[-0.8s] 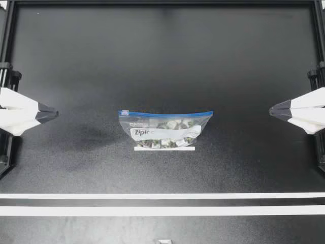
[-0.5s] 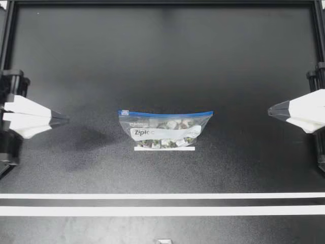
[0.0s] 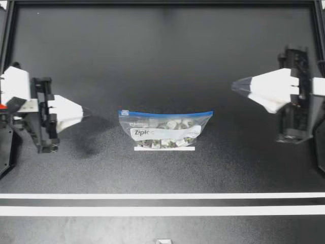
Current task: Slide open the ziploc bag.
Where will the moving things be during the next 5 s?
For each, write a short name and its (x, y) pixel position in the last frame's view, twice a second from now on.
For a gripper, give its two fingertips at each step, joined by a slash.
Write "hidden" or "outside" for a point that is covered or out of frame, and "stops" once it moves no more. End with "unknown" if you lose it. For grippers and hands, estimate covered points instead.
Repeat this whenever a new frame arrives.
left gripper: (91, 112)/(91, 114) (106, 114)/(106, 118) (120, 117)/(120, 122) (127, 120)/(127, 124) (128, 123)/(128, 126) (129, 123)/(129, 126) (129, 123)/(129, 126) (128, 123)/(128, 125) (126, 123)/(126, 125) stops
right gripper: (232, 85)/(232, 88) (202, 81)/(202, 86) (172, 77)/(171, 85) (146, 88)/(146, 102) (128, 106)/(129, 126) (127, 112)/(127, 127) (129, 119)/(129, 125) (149, 118)/(149, 123) (193, 115)/(193, 120) (205, 116)/(205, 121) (206, 116)/(206, 121)

